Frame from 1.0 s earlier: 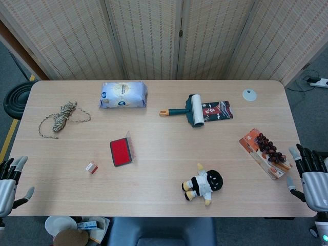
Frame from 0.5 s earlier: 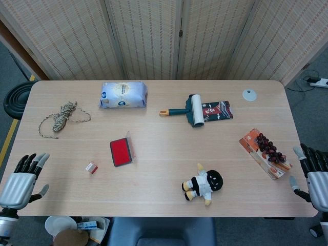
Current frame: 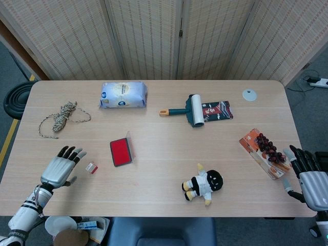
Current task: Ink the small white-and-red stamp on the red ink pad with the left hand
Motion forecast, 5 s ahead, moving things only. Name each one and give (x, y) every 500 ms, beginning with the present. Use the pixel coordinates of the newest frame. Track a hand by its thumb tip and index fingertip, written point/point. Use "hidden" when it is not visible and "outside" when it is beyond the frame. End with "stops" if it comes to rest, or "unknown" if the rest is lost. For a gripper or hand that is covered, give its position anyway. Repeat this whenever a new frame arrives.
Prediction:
small white-and-red stamp: (92, 168) (92, 168) (92, 168) (92, 168) (91, 171) (90, 172) (89, 172) (91, 168) (101, 160) (110, 154) (115, 153)
left hand: (76, 177)/(86, 152) (83, 175)/(92, 152) (85, 176)/(92, 150) (86, 175)/(93, 149) (86, 175)/(93, 150) (86, 176)/(92, 153) (86, 175)/(90, 163) (87, 172)/(92, 161) (97, 163)/(102, 153) (106, 157)/(113, 147) (111, 157)/(118, 147)
right hand: (284, 179)/(285, 150) (287, 179)/(288, 149) (287, 180)/(288, 149) (287, 179)/(288, 149) (286, 179)/(287, 149) (286, 180)/(289, 149) (286, 180)/(287, 149) (287, 178)/(289, 147) (293, 174)/(296, 144) (299, 172)/(303, 142) (303, 173)/(307, 142)

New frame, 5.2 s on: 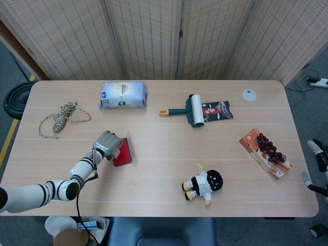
small white-and-red stamp: (116, 153) (116, 154) (115, 155) (112, 157) (103, 160) (92, 165) (91, 168) stops
left hand: (113, 157)/(120, 147) (112, 158)/(119, 148) (111, 159)/(118, 149) (108, 160)/(115, 150) (99, 164)/(105, 153) (88, 169)/(94, 158) (87, 172)/(93, 161) (86, 173)/(91, 162) (86, 174)/(91, 163) (84, 174)/(91, 157) (70, 172)/(73, 146)
right hand: (304, 173)/(309, 142) (303, 173)/(308, 143) (303, 174)/(308, 143) (302, 174)/(307, 143) (299, 176)/(303, 145) (294, 180)/(297, 149) (293, 181)/(295, 151) (290, 181)/(292, 151) (290, 180)/(292, 150) (291, 181)/(293, 150) (292, 179)/(294, 149)

